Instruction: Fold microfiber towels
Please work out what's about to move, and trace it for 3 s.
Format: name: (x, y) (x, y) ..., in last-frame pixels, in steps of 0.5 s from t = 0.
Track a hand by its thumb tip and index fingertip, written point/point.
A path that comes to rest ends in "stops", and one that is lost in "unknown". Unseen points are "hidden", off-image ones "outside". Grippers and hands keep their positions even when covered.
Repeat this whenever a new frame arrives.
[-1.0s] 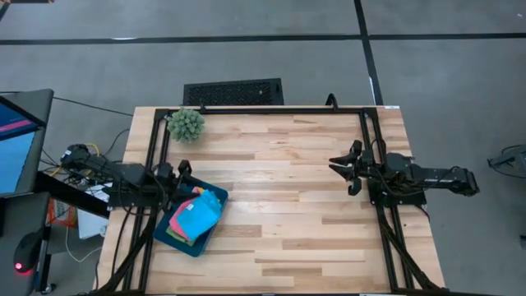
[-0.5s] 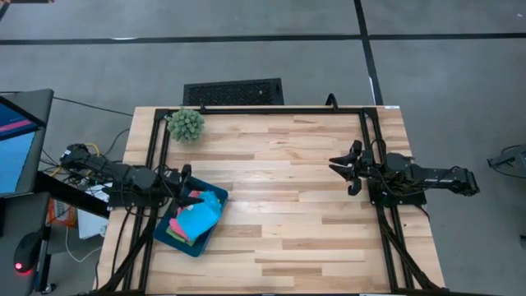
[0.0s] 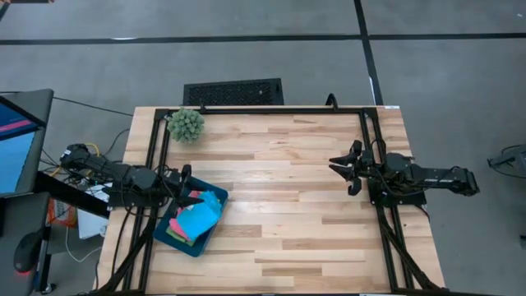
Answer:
human hand: outside (2, 294)/(14, 278) (2, 289)/(15, 270) (2, 282)/(16, 261) (2, 276)/(16, 252) stops

